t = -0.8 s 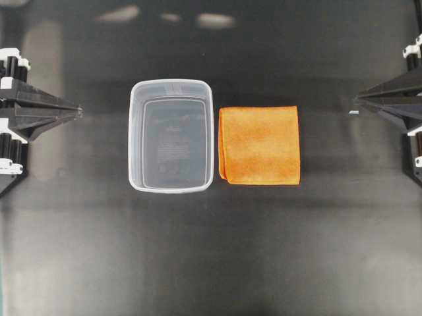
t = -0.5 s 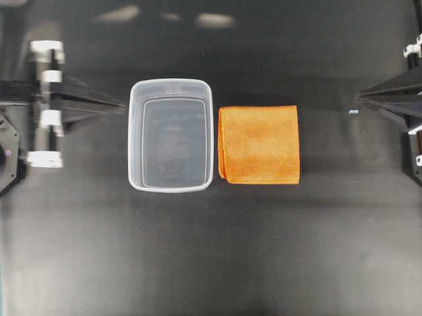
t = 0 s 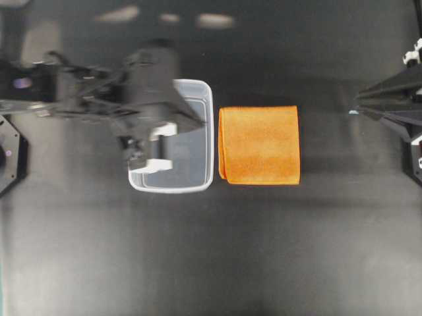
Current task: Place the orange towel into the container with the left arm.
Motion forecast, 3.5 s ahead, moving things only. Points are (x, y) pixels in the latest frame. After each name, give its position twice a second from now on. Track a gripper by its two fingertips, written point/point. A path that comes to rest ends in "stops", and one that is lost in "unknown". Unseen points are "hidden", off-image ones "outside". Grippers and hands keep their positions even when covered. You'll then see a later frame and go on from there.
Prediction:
orange towel: (259, 145) (259, 145) (260, 142) (260, 139) (248, 135) (189, 131) (166, 132) (167, 132)
left gripper: (204, 122)/(203, 126) (261, 109)/(259, 158) (261, 115)/(260, 150) (260, 121)/(260, 141) (247, 125)/(247, 132) (186, 120)/(187, 127) (164, 122)/(165, 129) (166, 123)/(166, 130)
right gripper: (356, 97)/(356, 108) (359, 79)/(365, 122) (375, 72)/(382, 117) (390, 65)/(399, 111) (403, 59)/(412, 107) stops

